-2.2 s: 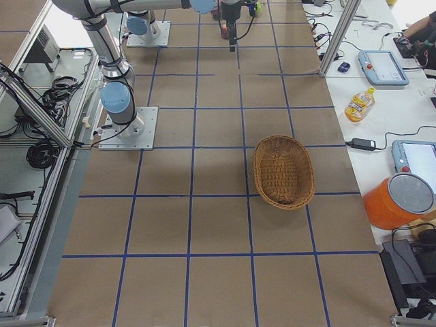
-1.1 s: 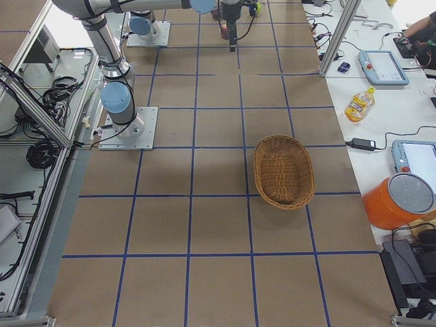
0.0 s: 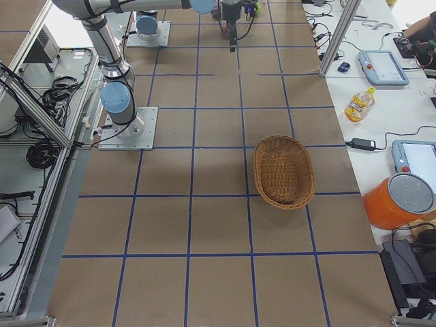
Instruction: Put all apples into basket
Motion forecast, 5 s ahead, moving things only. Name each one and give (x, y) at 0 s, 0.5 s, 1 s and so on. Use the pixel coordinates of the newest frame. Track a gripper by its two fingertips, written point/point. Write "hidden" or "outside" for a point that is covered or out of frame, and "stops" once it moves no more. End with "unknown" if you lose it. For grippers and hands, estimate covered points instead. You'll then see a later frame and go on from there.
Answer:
red apple: (226, 30) (227, 39) (228, 49) (228, 59) (228, 70) (229, 71) stops
robot's left gripper: (227, 25)/(227, 32) (224, 27)/(224, 33) (227, 34)/(227, 41) (225, 58)/(225, 65) (226, 64)/(226, 72) (231, 53)/(231, 61) (231, 15)/(231, 25) outside/(218, 2) (216, 2)/(216, 8) (219, 12)/(220, 17) (220, 10)/(221, 14)
robot's right gripper: (231, 40)/(233, 52) (231, 40)/(233, 52) (231, 40)/(233, 52) (231, 40)/(233, 52) (231, 40)/(233, 52) (231, 40)/(233, 52) (231, 39)/(233, 51) (229, 36)/(230, 49) (235, 38)/(236, 52) (235, 50)/(238, 62) (231, 59)/(234, 69)

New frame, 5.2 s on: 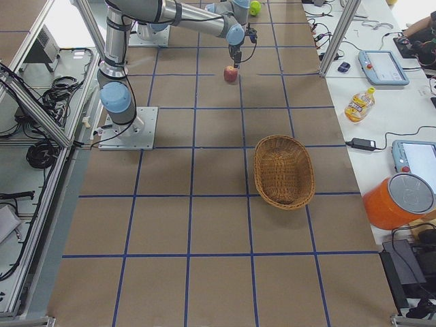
red apple: (230, 74) (230, 74) (234, 80) (246, 100) (258, 120) (268, 133) (277, 143) (283, 150) stops
robot's left gripper: (224, 7)/(224, 11) (233, 14)/(234, 20) (232, 25)/(233, 31) (232, 40)/(234, 47) (229, 64)/(230, 72) (231, 66)/(232, 75) (245, 33)/(244, 42) outside/(249, 6) outside outside/(251, 1) (256, 1)/(249, 7)
robot's right gripper: (229, 63)/(232, 73) (228, 69)/(231, 79) (233, 68)/(235, 77) (249, 82)/(250, 92) (259, 119)/(262, 132) (270, 139)/(273, 153) (273, 139)/(279, 155) (270, 127)/(276, 144) (260, 77)/(263, 90) (241, 62)/(243, 74) (231, 66)/(234, 78)

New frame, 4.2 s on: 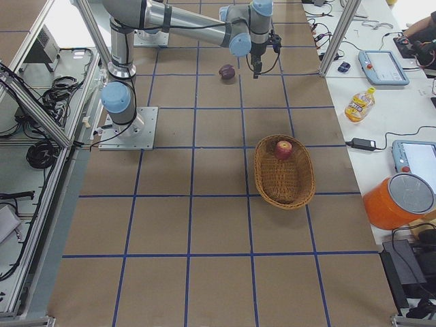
dark purple apple: (227, 72) (226, 72) (225, 71) (224, 70) (223, 70) (230, 73) (239, 77) (255, 95) (284, 143) (288, 153) (292, 163)
green apple: hidden hidden hidden (254, 7) (249, 7) hidden hidden hidden (230, 73) stops
robot's left gripper: outside outside/(250, 3) (256, 3)/(250, 9) (255, 7)/(250, 12) (249, 6)/(246, 10) (240, 13)/(238, 17) (235, 28)/(235, 32) (233, 57)/(234, 63) (230, 73)/(231, 79) (242, 54)/(244, 61) (243, 21)/(242, 28)
robot's right gripper: (252, 64)/(254, 77) (235, 64)/(237, 76) (230, 66)/(232, 78) (226, 62)/(229, 75) (223, 62)/(226, 75) (223, 66)/(226, 76) (237, 66)/(239, 76) (261, 98)/(264, 110) (287, 139)/(292, 153) (286, 144)/(291, 161) (279, 128)/(285, 146)

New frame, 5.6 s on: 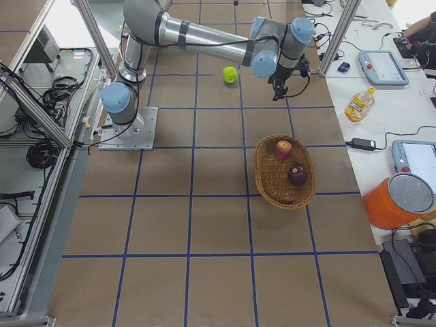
green apple: (230, 75) (230, 75) (229, 75) (229, 76) (229, 76) (245, 87) (264, 102) (268, 123) (272, 143) (275, 163) (277, 163)
robot's left gripper: outside/(234, 3) outside outside stops
robot's right gripper: (269, 78)/(273, 93) (254, 54)/(254, 66) (238, 64)/(239, 75) (231, 69)/(232, 80) (230, 71)/(231, 82) (244, 73)/(245, 82) (266, 101)/(268, 112) (279, 143)/(284, 155) (280, 149)/(288, 164) (271, 131)/(279, 148) (253, 75)/(259, 91)

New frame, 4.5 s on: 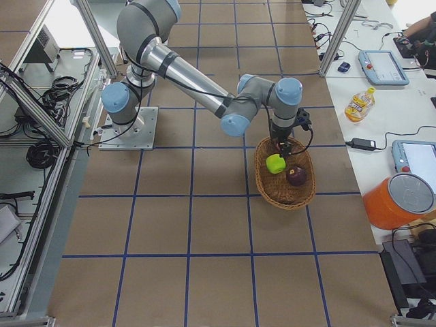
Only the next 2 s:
robot's right gripper: (271, 132)/(279, 149) (253, 77)/(260, 93) (234, 34)/(237, 48) (229, 25)/(231, 38) (234, 24)/(236, 37)

